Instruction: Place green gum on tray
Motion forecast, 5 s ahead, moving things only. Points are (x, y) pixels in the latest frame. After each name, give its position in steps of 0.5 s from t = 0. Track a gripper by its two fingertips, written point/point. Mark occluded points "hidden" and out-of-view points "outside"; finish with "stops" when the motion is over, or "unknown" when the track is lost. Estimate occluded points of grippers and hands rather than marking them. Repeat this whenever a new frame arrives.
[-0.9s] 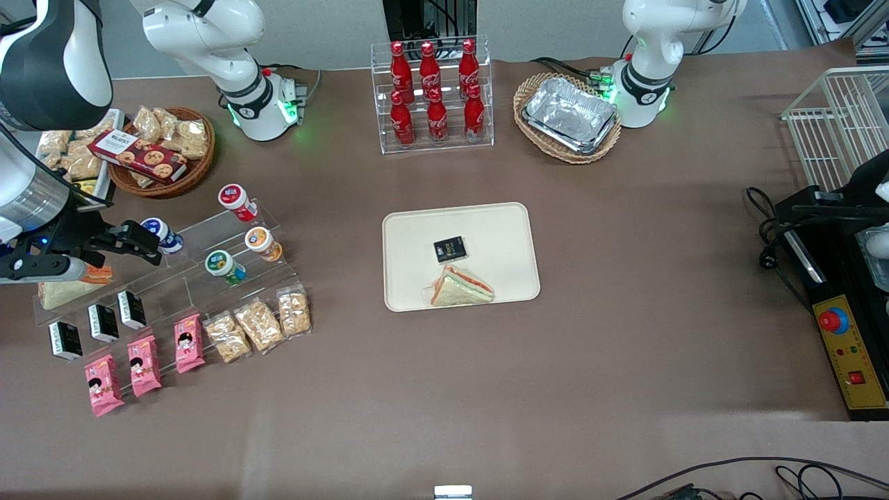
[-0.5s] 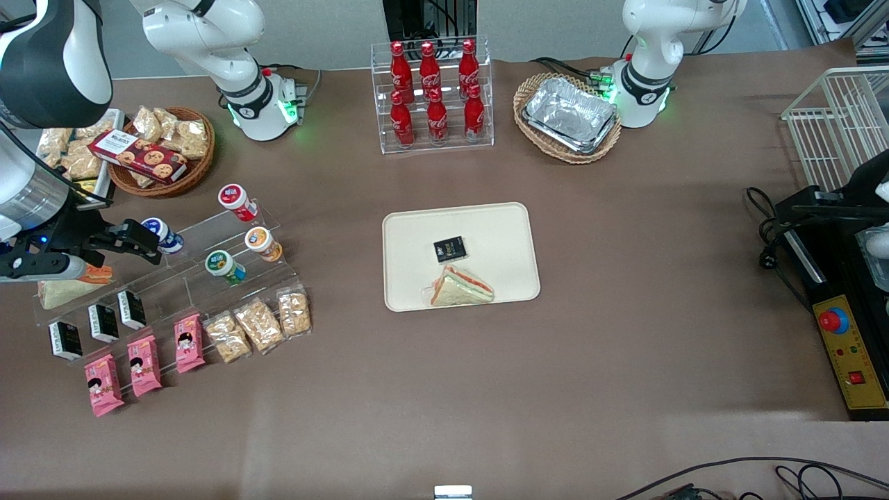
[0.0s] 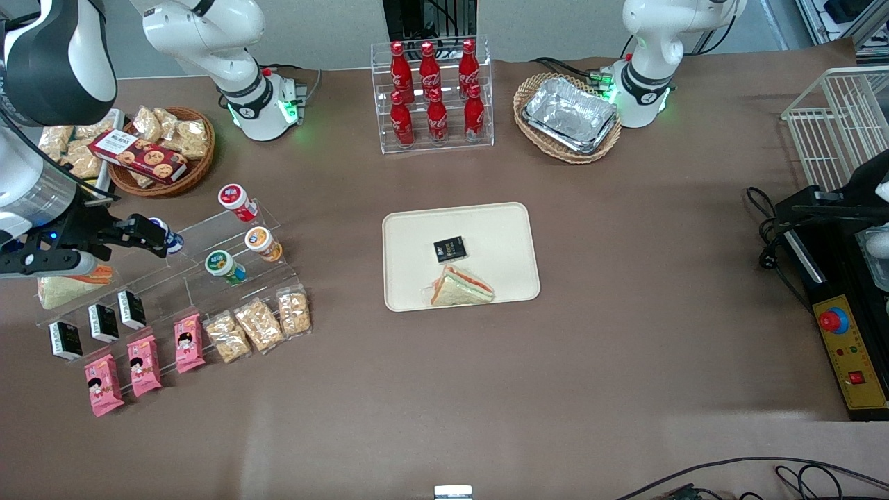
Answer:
green gum bottle: (225, 267) (225, 267) (225, 267) (225, 267) (225, 267) (225, 267) (225, 267) (217, 268) (207, 270) (205, 244) (290, 215)
robot gripper: (167, 251)/(165, 235) (178, 224)/(177, 209) (195, 236)/(195, 221) (212, 248)/(213, 234) (227, 259)/(229, 245) (233, 268)/(238, 254) (233, 272)/(240, 258) (224, 272)/(230, 257) (211, 272)/(216, 256) (207, 242)/(211, 225) (297, 214)/(303, 193)

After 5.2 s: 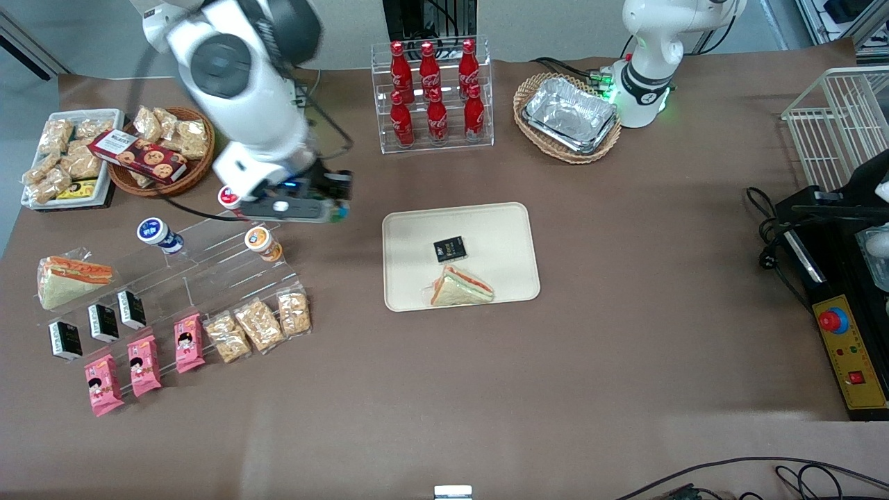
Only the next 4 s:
green gum bottle: (332, 208) hidden hidden hidden hidden (406, 233) stops
robot gripper: (342, 208)/(349, 185) (375, 222)/(382, 203) (408, 236)/(416, 221) (419, 239)/(427, 225) (415, 240)/(421, 225) (394, 243)/(399, 226) (272, 246)/(274, 229) (138, 260)/(136, 243) (104, 258)/(101, 242)

